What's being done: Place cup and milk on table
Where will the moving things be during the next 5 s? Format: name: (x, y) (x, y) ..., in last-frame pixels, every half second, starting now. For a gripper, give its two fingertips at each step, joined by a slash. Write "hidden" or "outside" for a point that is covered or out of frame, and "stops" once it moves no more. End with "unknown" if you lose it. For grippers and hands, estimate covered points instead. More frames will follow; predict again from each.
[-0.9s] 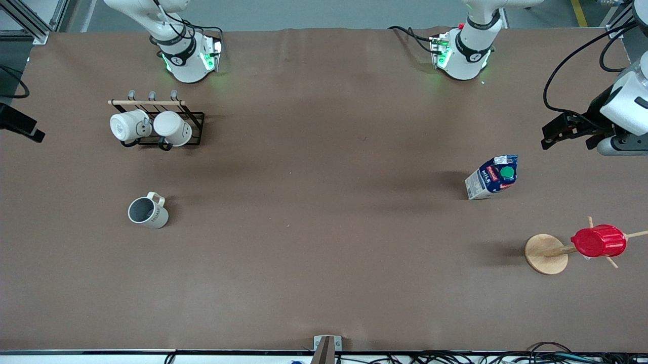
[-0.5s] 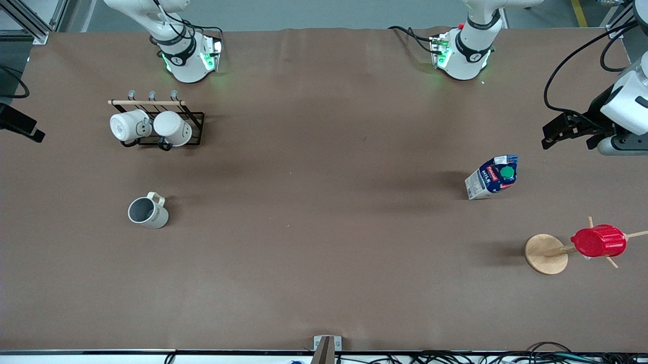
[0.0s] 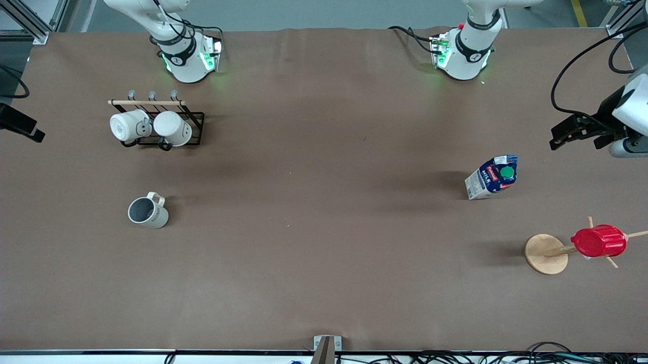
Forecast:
grey mug: (149, 210) (149, 210) (149, 210) (149, 210) (149, 210) (149, 210) (149, 210) (161, 212) (221, 203) (290, 189) (312, 183)
blue and white milk carton: (492, 177) (492, 177) (492, 177) (492, 177) (492, 177) (492, 177) (492, 177) (492, 176) (494, 172) (487, 173) (440, 184)
left gripper: (45, 133)/(40, 142) (47, 135)/(43, 144) (90, 167)/(90, 178) (128, 190)/(128, 202) (148, 200)/(147, 212) (152, 202)/(150, 214) (146, 204)/(144, 214) (154, 205)/(152, 214) (215, 197)/(213, 206) (291, 184)/(289, 192) (315, 177)/(313, 185)
right gripper: (553, 129)/(552, 149) (533, 135)/(533, 153) (515, 149)/(516, 165) (499, 160)/(502, 175) (489, 166)/(492, 181) (487, 168)/(490, 182) (491, 167)/(494, 181) (493, 164)/(496, 178) (502, 159)/(505, 173) (493, 160)/(496, 174) (440, 175)/(443, 189)

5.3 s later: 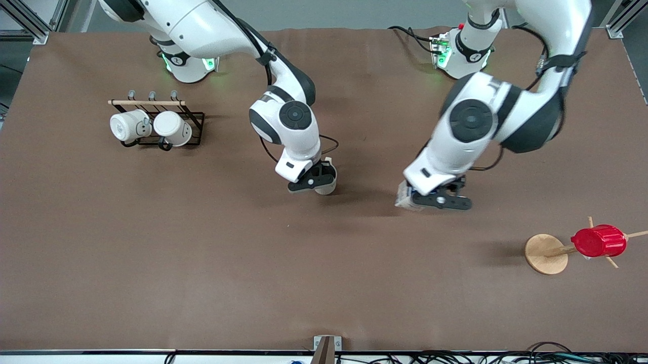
blue and white milk carton: (415, 190) (393, 186) (370, 183) (360, 181) stops
left gripper: (328, 174)/(326, 181) (305, 176)/(303, 185) (281, 179)/(279, 189) (210, 168)/(207, 179) (104, 148)/(99, 157) (60, 136)/(55, 145) stops
right gripper: (413, 182)/(415, 196) (390, 178)/(391, 192) (367, 174)/(368, 188) (357, 171)/(357, 185) (357, 170)/(356, 184) (357, 169)/(356, 184) (372, 167)/(371, 185) (431, 172)/(432, 190) (494, 164)/(496, 183) (538, 144)/(538, 164) (529, 136)/(529, 157)

